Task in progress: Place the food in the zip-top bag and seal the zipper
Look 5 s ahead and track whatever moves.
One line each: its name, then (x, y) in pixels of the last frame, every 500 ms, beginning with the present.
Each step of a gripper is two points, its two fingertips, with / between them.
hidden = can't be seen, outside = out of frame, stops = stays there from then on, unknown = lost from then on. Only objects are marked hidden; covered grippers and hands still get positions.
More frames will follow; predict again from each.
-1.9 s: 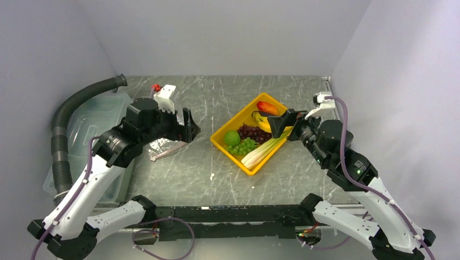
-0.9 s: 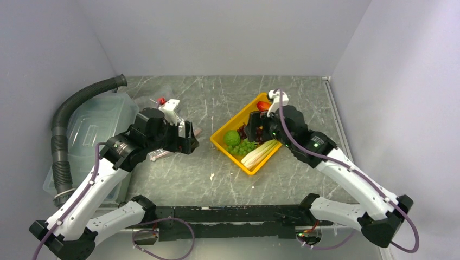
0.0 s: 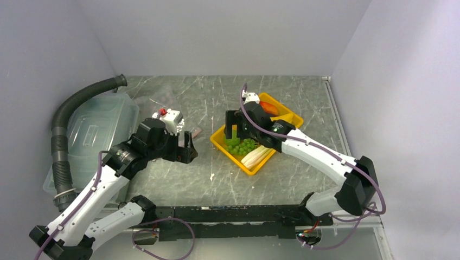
yellow tray of fruit: (257, 133) (257, 133) (257, 133) (257, 133) (257, 133) (257, 132) (257, 130) (260, 133) (271, 136) (275, 138) (277, 139)
celery stalk: (267, 148) (267, 148) (267, 148) (267, 148) (267, 148) (267, 146) (269, 143) (276, 144) (286, 145) (291, 145) (292, 145)
robot's right gripper: (225, 131)/(246, 128) (221, 118)/(239, 119) (222, 114)/(238, 117) (228, 111)/(239, 116) (232, 112)/(240, 116) (235, 116)/(239, 117) (234, 116)/(238, 117) (235, 124)/(239, 124) (242, 135)/(245, 134) (247, 141)/(249, 140) (242, 133)/(253, 131)

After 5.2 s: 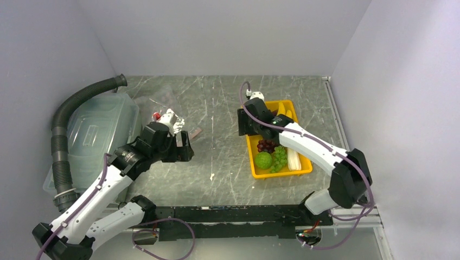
clear zip-top bag: (164, 122) (164, 122) (164, 122) (164, 122) (164, 122) (164, 122) (164, 122) (164, 123) (167, 122) (172, 121) (183, 117)
robot's left gripper: (172, 153)/(193, 153) (165, 151)/(187, 150) (163, 151)/(185, 152) (163, 153)/(184, 154) (163, 154)/(184, 156) (164, 154)/(185, 156) (165, 154)/(186, 156) (165, 154)/(186, 156) (166, 154)/(187, 156) (168, 154)/(190, 156) (168, 152)/(189, 153)
robot's right gripper: (240, 129)/(252, 128) (220, 130)/(232, 130) (203, 135)/(216, 134) (194, 129)/(205, 127) (193, 127)/(203, 126) (192, 129)/(196, 128) (190, 128)/(193, 128) (189, 129)/(190, 129) (191, 134)/(192, 134) (194, 128)/(194, 128) (199, 126)/(199, 126)

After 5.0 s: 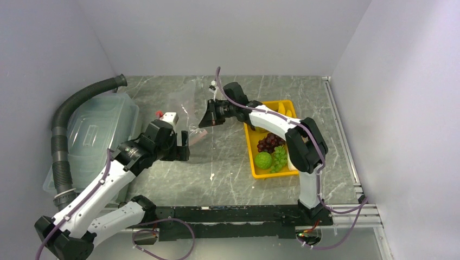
clear zip-top bag: (184, 117) (195, 115) (203, 115) (207, 117) (212, 121) (215, 125) (212, 125) (209, 123) (207, 121) (207, 122) (209, 125)
robot's left gripper: (168, 152)/(189, 153) (174, 152)/(196, 156) (181, 148)/(199, 153) (188, 144)/(201, 148) (191, 140)/(199, 143) (196, 138)/(196, 138) (197, 143)/(197, 143) (195, 145)/(195, 145) (198, 140)/(198, 140) (201, 140)/(201, 140) (203, 142)/(203, 142)
robot's right gripper: (200, 126)/(200, 126) (207, 126)/(207, 126) (210, 127)/(210, 127) (212, 129)/(212, 129) (213, 130)/(213, 130) (215, 133)/(215, 133) (215, 133)/(215, 133) (219, 123)/(227, 123) (223, 142)/(233, 139) (218, 140)/(230, 135) (211, 141)/(222, 137)

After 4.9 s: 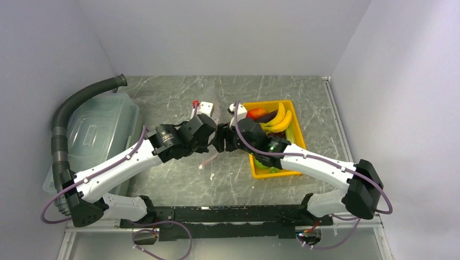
clear zip-top bag: (208, 125) (210, 127) (212, 129) (211, 133) (207, 135) (205, 135) (203, 135) (200, 135) (194, 135) (197, 137) (201, 138)
robot's left gripper: (203, 142)/(203, 142) (204, 144)/(204, 144) (194, 145)/(194, 145) (191, 147)/(197, 148) (191, 147)/(199, 149) (187, 144)/(194, 145) (187, 138)/(193, 139) (188, 138)/(188, 138) (175, 130)/(175, 130) (181, 135)/(181, 135) (186, 136)/(186, 136)
robot's right gripper: (212, 141)/(223, 137) (218, 135)/(218, 135) (225, 132)/(225, 132) (222, 132)/(222, 131) (213, 132)/(213, 132) (209, 131)/(209, 131) (206, 131)/(206, 131) (204, 129)/(204, 129) (210, 131)/(210, 131) (212, 142)/(212, 142) (216, 145)/(216, 145)

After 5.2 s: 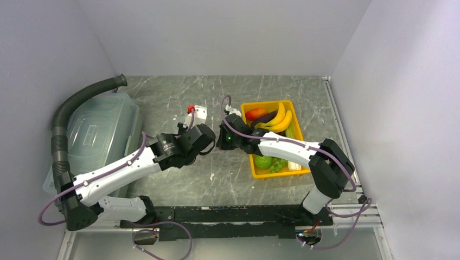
celery stalk: (292, 145) (292, 145) (292, 145) (292, 145) (292, 145) (292, 145) (292, 145) (293, 139) (295, 129) (294, 118) (276, 112)
robot's left gripper: (188, 136)/(188, 136) (191, 135)/(191, 135) (193, 133)/(193, 133) (194, 133)/(194, 133) stops
robot's right gripper: (218, 144)/(218, 144) (215, 140)/(224, 139) (226, 138)/(239, 136) (259, 138)/(273, 138) (283, 143)/(297, 145) (285, 147)/(300, 150) (285, 148)/(299, 151) (292, 146)/(295, 147) (297, 133)/(299, 134) (294, 127)/(297, 128) (275, 125)/(278, 126)

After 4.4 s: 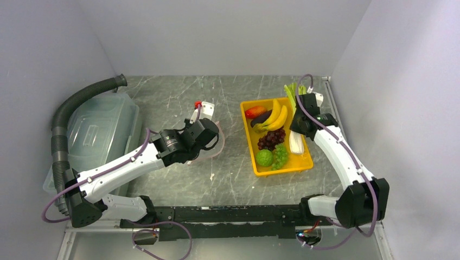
clear zip-top bag: (205, 141) (205, 141) (206, 141) (209, 140) (212, 140) (214, 139) (212, 138) (210, 138) (208, 137) stops
celery stalk: (296, 119) (278, 112) (260, 106) (247, 100) (235, 102) (226, 109) (219, 119) (222, 134) (225, 145) (219, 142) (215, 141)
robot's left gripper: (197, 134)/(197, 134) (197, 134)/(197, 134) (197, 134)/(197, 134) (198, 130)/(198, 130) (203, 129)/(203, 129) (205, 129)/(205, 129) (204, 128)/(204, 128) (206, 126)/(206, 126) stops
robot's right gripper: (295, 127)/(299, 128) (279, 127)/(282, 128) (252, 120)/(254, 120) (231, 118)/(233, 117) (220, 119)/(222, 118) (211, 127)/(213, 125) (205, 136)/(211, 130) (206, 141)/(215, 129) (211, 142)/(216, 135) (208, 139)/(211, 136) (199, 138)/(202, 134)

